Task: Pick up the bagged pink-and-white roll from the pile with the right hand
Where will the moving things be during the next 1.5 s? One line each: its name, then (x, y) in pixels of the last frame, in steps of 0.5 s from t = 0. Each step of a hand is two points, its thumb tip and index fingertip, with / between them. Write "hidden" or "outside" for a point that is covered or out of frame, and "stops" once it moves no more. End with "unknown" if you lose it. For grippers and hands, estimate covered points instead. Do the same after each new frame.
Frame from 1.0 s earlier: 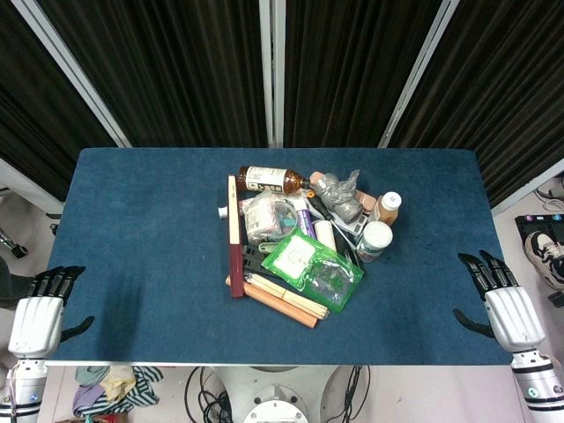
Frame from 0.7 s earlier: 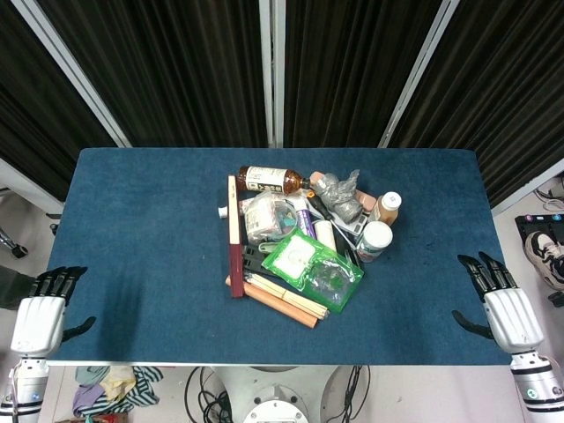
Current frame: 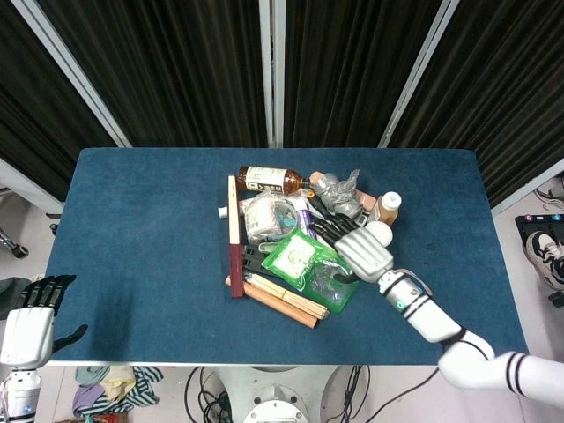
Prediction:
bagged pink-and-white roll: (261, 219) (260, 219) (242, 229) (261, 261)
brown labeled bottle: (271, 180) (272, 178) (273, 153) (273, 143)
left robot hand: (86, 326)/(76, 277) (76, 331)/(61, 282) (71, 333)/(56, 284) (78, 331)/(64, 282)
right robot hand: (335, 276)/(309, 226) (263, 239)/(247, 198) (253, 234)/(243, 214) (274, 255)/(258, 236)

